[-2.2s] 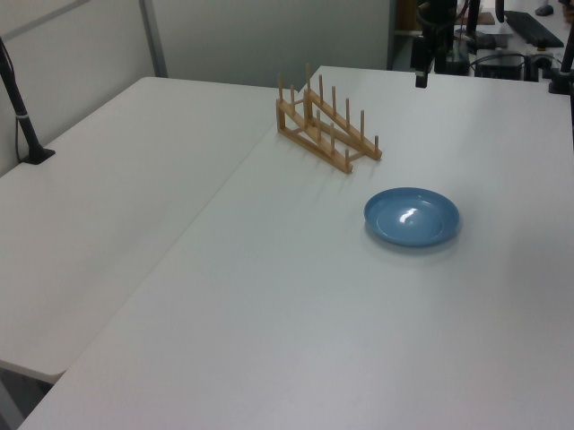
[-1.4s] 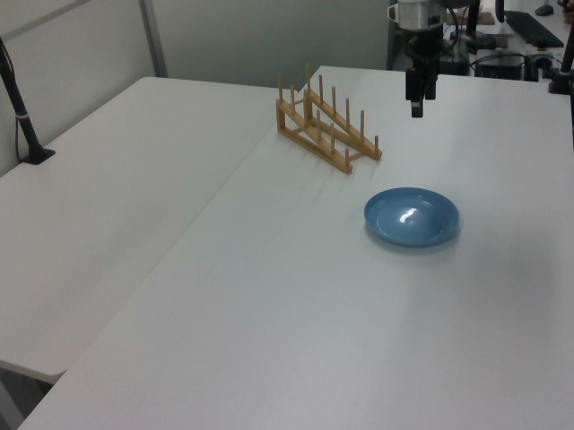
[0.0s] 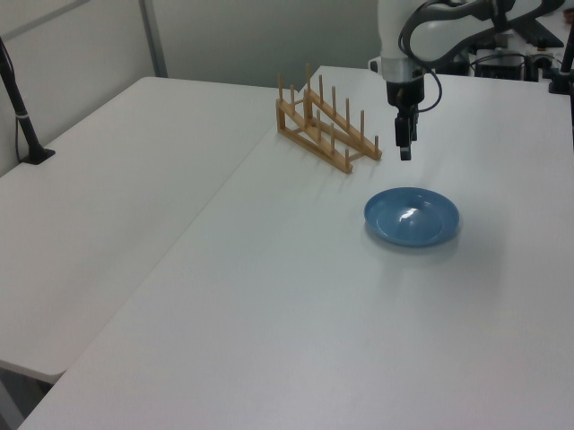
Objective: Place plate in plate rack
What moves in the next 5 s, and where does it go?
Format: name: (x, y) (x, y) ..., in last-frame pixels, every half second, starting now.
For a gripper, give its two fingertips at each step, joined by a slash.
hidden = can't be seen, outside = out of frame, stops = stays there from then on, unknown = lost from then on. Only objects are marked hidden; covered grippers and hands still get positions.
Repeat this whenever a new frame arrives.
blue plate: (412, 217) (412, 217) (412, 217) (412, 217) (412, 217) (412, 217) (412, 217) (412, 217) (412, 217) (404, 214) (389, 208)
gripper: (412, 141)/(407, 159) (414, 152)/(411, 170) (414, 152)/(411, 170) (413, 150)/(409, 168) (413, 150)/(409, 168) (413, 150)/(409, 168) (413, 150)/(409, 168) (411, 165)/(408, 181) (404, 191)/(403, 205) (400, 196)/(400, 201) (390, 182)/(391, 184)

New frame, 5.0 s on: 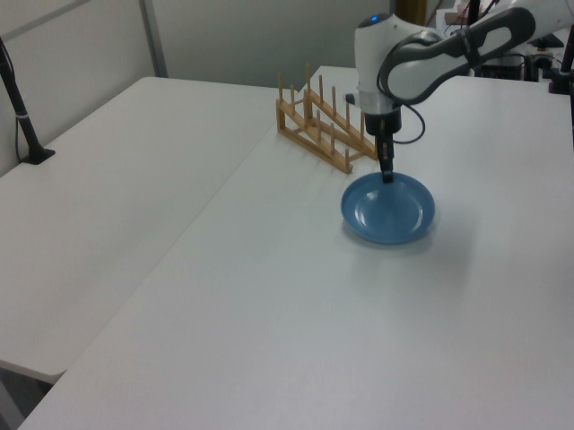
blue plate: (387, 208) (358, 157) (324, 104) (312, 68) (313, 61) (315, 63) (318, 73) (322, 85) (325, 91) (325, 96) (327, 105)
gripper: (389, 179)/(389, 181) (364, 128)/(364, 129) (330, 74)/(330, 75) (329, 31)/(329, 32) (333, 33)/(333, 34) (336, 33)/(335, 34) (336, 42)/(335, 44) (339, 51)/(339, 53) (346, 54)/(340, 71) (340, 68)/(323, 85) (358, 82)/(339, 96)

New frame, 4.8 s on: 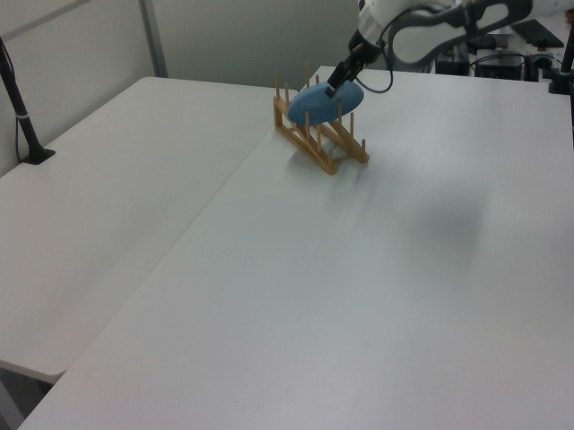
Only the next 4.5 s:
gripper: (347, 80)/(329, 94) (365, 87)/(347, 101) (374, 97)/(356, 111) (378, 109)/(361, 125) (349, 119)/(328, 132) (337, 88)/(314, 96) (332, 73)/(309, 79) (331, 64)/(307, 68) (332, 58)/(307, 61) (342, 76)/(316, 82)

